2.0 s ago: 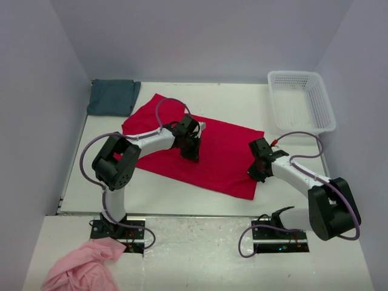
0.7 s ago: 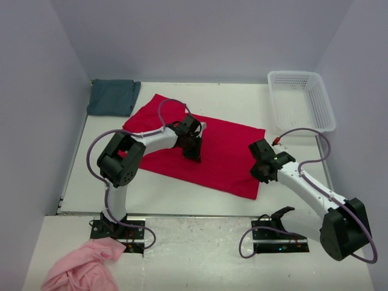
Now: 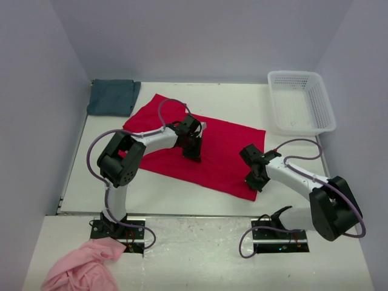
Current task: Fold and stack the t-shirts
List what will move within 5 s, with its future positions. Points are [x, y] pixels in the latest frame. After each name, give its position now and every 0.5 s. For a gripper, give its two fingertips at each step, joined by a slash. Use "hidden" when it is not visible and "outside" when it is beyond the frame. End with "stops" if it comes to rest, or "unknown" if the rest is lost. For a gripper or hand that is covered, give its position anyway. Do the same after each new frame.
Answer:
red t-shirt: [195, 150] [195, 150] [194, 150] [194, 150] [194, 150] [193, 152] [192, 161] stops
robot's left gripper: [200, 161]/[200, 161] [200, 161]/[200, 161] [202, 142]/[203, 143] [156, 118]/[156, 118] [146, 139]/[146, 139] [146, 154]/[146, 154] [144, 182]/[144, 182] [138, 155]/[138, 155] [141, 120]/[155, 114] [140, 120]/[152, 116] [145, 121]/[145, 121]
robot's right gripper: [251, 189]/[251, 189] [257, 192]/[257, 192] [238, 140]/[244, 142] [222, 144]/[222, 144] [215, 151]/[215, 151] [215, 142]/[215, 142] [220, 150]/[220, 150] [234, 123]/[242, 125] [230, 126]/[237, 128] [224, 130]/[231, 132] [226, 129]/[233, 131]

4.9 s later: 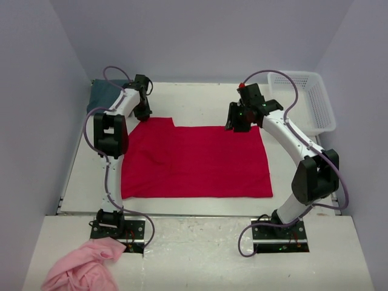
red t-shirt: [192, 161] [192, 160] [194, 163] [196, 166] stops
robot's left gripper: [144, 121]/[145, 121] [144, 118]/[144, 118] [151, 134]/[151, 134] [154, 152]/[159, 151] [147, 150]/[163, 148] [152, 141]/[152, 141] [160, 145]/[160, 145] [170, 151]/[170, 151] [162, 128]/[162, 128] [165, 139]/[165, 139] [169, 155]/[169, 155]
robot's right gripper: [226, 129]/[233, 130] [226, 132]/[233, 134] [225, 133]/[233, 134] [224, 137]/[231, 138] [224, 137]/[231, 138] [224, 137]/[231, 138] [225, 136]/[232, 138] [225, 137]/[233, 138] [227, 136]/[234, 137] stops

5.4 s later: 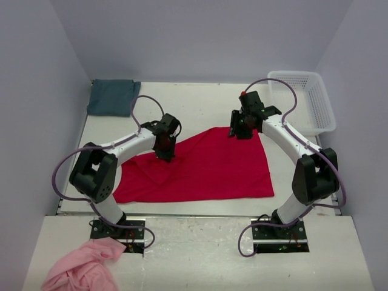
robot's left gripper: [170, 160]/[170, 160] [173, 164]/[173, 164] [158, 162]/[159, 162] [150, 169]/[152, 169] [152, 171]/[155, 171] [153, 173]/[154, 172] [153, 167]/[153, 167] [155, 163]/[155, 163] [158, 161]/[158, 161] [161, 154]/[161, 154] [161, 155]/[161, 155]
robot's right gripper: [229, 136]/[236, 138] [229, 136]/[236, 137] [229, 138]/[236, 139] [229, 141]/[236, 142] [229, 140]/[236, 142] [229, 140]/[236, 141] [239, 136]/[247, 138] [244, 127]/[254, 130] [248, 121]/[258, 123] [247, 127]/[258, 130] [249, 130]/[250, 131]

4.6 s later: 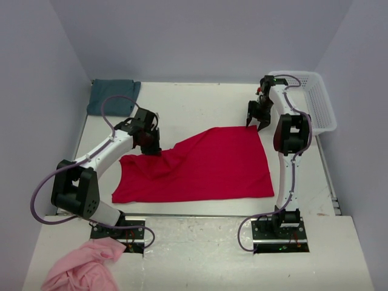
robot's left gripper: [161, 155]/[161, 155] [162, 154]/[162, 154] [182, 151]/[182, 151] [178, 152]/[187, 153] [209, 139]/[209, 139] [218, 156]/[218, 156] [206, 169]/[206, 169] [207, 167]/[207, 167] [232, 137]/[232, 137] [230, 151]/[230, 151] [240, 159]/[240, 159]
robot's right gripper: [247, 127]/[257, 130] [249, 131]/[251, 131] [250, 124]/[250, 124] [243, 123]/[243, 123] [243, 123]/[243, 123] [245, 124]/[245, 124] [242, 129]/[248, 130] [237, 125]/[243, 127] [236, 120]/[242, 122] [240, 120]/[241, 120] [257, 112]/[258, 112]

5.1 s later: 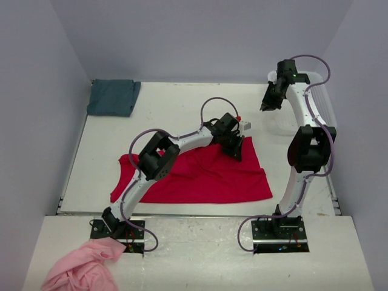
robot's left gripper: [242, 160]/[242, 160] [242, 166]/[242, 166] [240, 168]/[240, 168] [240, 168]/[240, 168] [239, 167]/[239, 167] [236, 163]/[236, 163] [207, 132]/[210, 132] [177, 153]/[181, 154] [178, 153]/[184, 154] [181, 154]/[187, 155] [185, 154]/[185, 154]
robot's right gripper: [261, 109]/[262, 109] [248, 124]/[254, 126] [250, 144]/[257, 146] [253, 148]/[261, 150] [255, 150]/[258, 151] [257, 149]/[257, 149] [255, 141]/[255, 141] [252, 139]/[252, 139] stops

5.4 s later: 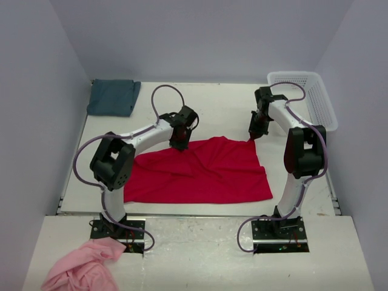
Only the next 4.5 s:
red t-shirt: [195, 173] [196, 168] [196, 160] [197, 151] [197, 149] [198, 149] [198, 152] [198, 157] [199, 160] [200, 162]
robot's left gripper: [182, 150]/[182, 150] [156, 123]/[156, 123] [157, 101]/[157, 101] [152, 87]/[152, 87] [150, 82]/[150, 82] [147, 91]/[147, 91] [147, 103]/[147, 103] [141, 116]/[141, 116] [138, 125]/[138, 125] [136, 137]/[136, 137]
robot's right gripper: [252, 139]/[252, 139] [253, 127]/[253, 127] [258, 118]/[258, 118] [260, 111]/[260, 111] [260, 108]/[260, 108] [259, 119]/[259, 119] [263, 124]/[263, 124] [269, 130]/[269, 130] [271, 139]/[271, 139] [272, 148]/[272, 148]

